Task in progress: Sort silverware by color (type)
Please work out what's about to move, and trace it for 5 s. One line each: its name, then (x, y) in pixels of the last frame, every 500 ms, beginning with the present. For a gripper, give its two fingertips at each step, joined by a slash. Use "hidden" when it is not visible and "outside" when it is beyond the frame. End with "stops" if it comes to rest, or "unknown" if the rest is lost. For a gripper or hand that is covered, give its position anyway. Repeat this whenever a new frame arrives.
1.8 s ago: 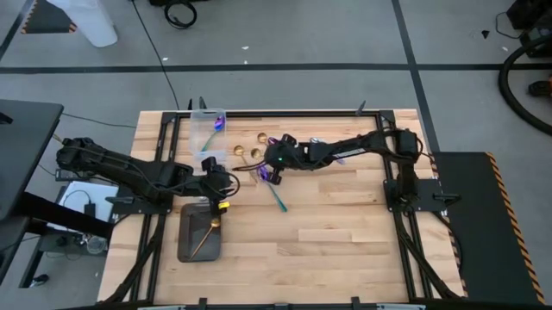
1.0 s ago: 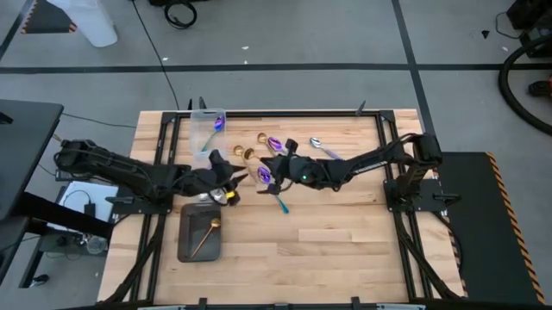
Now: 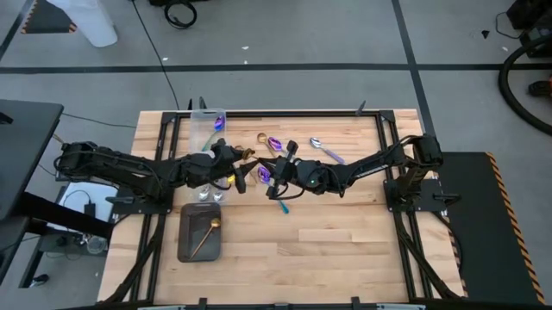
gold spoon: (263, 163) (263, 163) (259, 166) (243, 176) (220, 201) (201, 223) (203, 231) (205, 239) stops
robot's left gripper: (255, 153)/(259, 161) (256, 153)/(257, 154) (256, 160)/(257, 162) (245, 174)/(246, 176) (228, 196)/(228, 197) (207, 217)/(208, 218) (205, 225)/(206, 226) (205, 223)/(208, 227) (221, 208)/(224, 212) (225, 196)/(228, 201) (225, 196)/(227, 201)
robot's right gripper: (259, 160)/(259, 159) (258, 161)/(259, 159) (261, 172)/(263, 164) (267, 171)/(271, 161) (269, 164)/(273, 155) (265, 161)/(268, 152) (263, 160)/(266, 151) (263, 160)/(266, 151) (262, 162)/(265, 153) (266, 164)/(269, 156) (275, 164)/(280, 157)

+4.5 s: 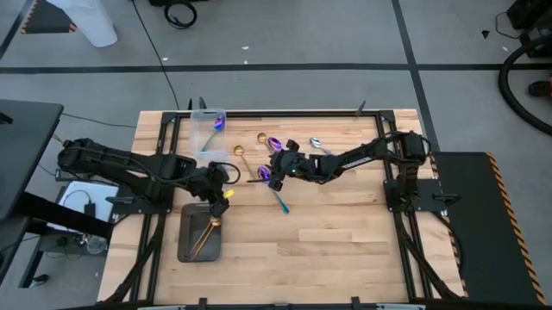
gold spoon: (269, 149) (268, 151) (267, 153) (266, 155) (265, 157) (264, 159) (264, 159) (264, 159) (264, 154) (258, 155) (254, 170)
robot's left gripper: (225, 196)/(228, 201) (225, 196)/(227, 201) (225, 196)/(227, 201) (225, 196)/(227, 201) (225, 193)/(228, 199) (226, 193)/(228, 199) (227, 193)/(229, 199) (226, 194)/(228, 200) (228, 188)/(230, 194) (237, 189)/(239, 195) (243, 176)/(246, 181)
robot's right gripper: (266, 164)/(269, 156) (275, 164)/(280, 157) (278, 163)/(279, 163) (279, 162)/(279, 162) (277, 166)/(277, 165) (268, 163)/(271, 158) (260, 160)/(264, 154) (264, 158)/(265, 157) (265, 150)/(265, 150) (258, 153)/(258, 153) (254, 164)/(254, 164)

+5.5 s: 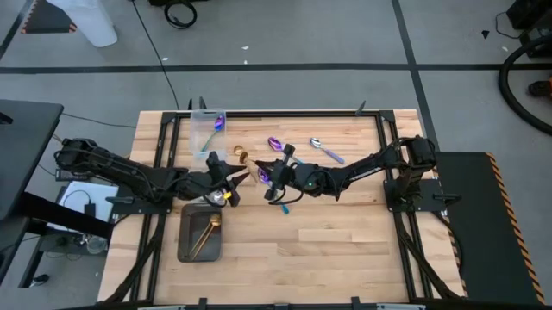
gold spoon: (257, 166) (260, 164) (260, 164) (260, 164) (260, 164) (254, 171) (234, 186) (220, 201) (210, 217) (199, 232) (198, 234)
robot's left gripper: (246, 167)/(249, 173) (250, 157)/(254, 166) (250, 151)/(255, 161) (252, 151)/(254, 154) (253, 153)/(254, 154) (252, 159)/(253, 160) (240, 173)/(240, 174) (216, 194)/(216, 196) (211, 209)/(212, 211) (206, 219)/(206, 221) (208, 222)/(208, 224)
robot's right gripper: (256, 163)/(257, 162) (258, 160)/(258, 159) (258, 160)/(258, 159) (257, 161)/(258, 159) (256, 165)/(259, 159) (253, 174)/(257, 164) (253, 174)/(257, 164) (254, 172)/(257, 162) stops

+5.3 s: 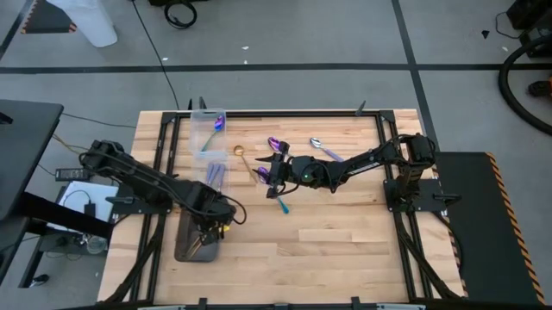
robot's left gripper: (207, 224)/(207, 226) (207, 223)/(208, 226) (204, 225)/(206, 230) (211, 230)/(212, 236) (222, 221)/(222, 227) (233, 199)/(234, 205) (236, 184)/(236, 191) (238, 173)/(239, 180) (237, 162)/(239, 169) (236, 158)/(238, 164) (237, 156)/(239, 163)
robot's right gripper: (253, 170)/(255, 160) (253, 170)/(255, 160) (252, 170)/(255, 160) (253, 169)/(255, 159) (253, 169)/(255, 159) (254, 169)/(256, 160) (254, 169)/(257, 159) (255, 169)/(257, 159) (257, 166)/(259, 157) (269, 161)/(273, 153) (285, 150)/(290, 144)

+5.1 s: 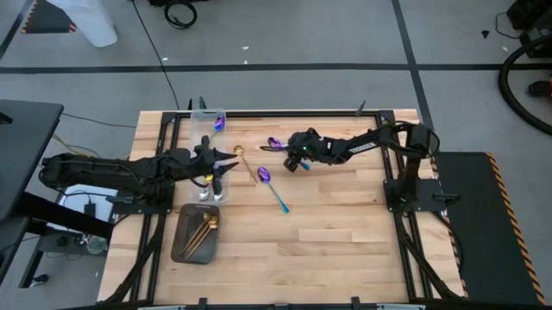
iridescent purple spoon: (288, 153) (288, 153) (290, 153) (281, 153) (277, 166) (277, 169) (277, 170) (278, 171) (282, 169) (280, 166) (272, 157)
robot's right gripper: (285, 150)/(290, 144) (280, 153)/(284, 148) (283, 151)/(284, 151) (273, 146)/(273, 146) (275, 146)/(276, 145) (270, 168)/(273, 160) (270, 173)/(273, 165) (278, 173)/(278, 170) (279, 169)/(279, 168) (276, 167)/(277, 166) (267, 158)/(268, 157)

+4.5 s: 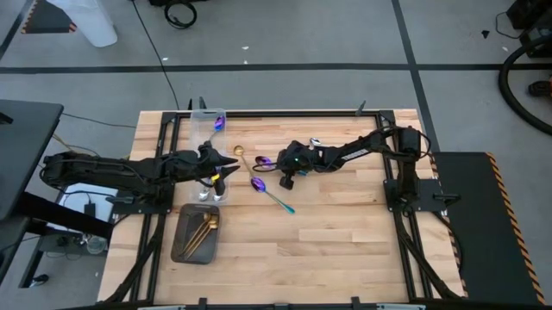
iridescent purple spoon: (280, 166) (272, 157) (265, 156) (261, 159) (259, 157) (245, 148) (228, 137) (212, 130) (207, 131) (206, 134) (206, 136)
robot's left gripper: (238, 161)/(240, 166) (237, 160)/(240, 167) (244, 154)/(248, 163) (250, 148)/(254, 156) (251, 149)/(251, 150) (244, 148)/(244, 149) (230, 120)/(231, 121) (218, 107)/(219, 108) (207, 121)/(207, 122) (208, 128)/(209, 128) (202, 122)/(206, 128)
robot's right gripper: (276, 167)/(277, 166) (267, 158)/(268, 157) (259, 155)/(260, 153) (259, 156)/(260, 155) (257, 162)/(259, 158) (262, 166)/(266, 157) (262, 164)/(266, 155) (267, 166)/(270, 157) stops

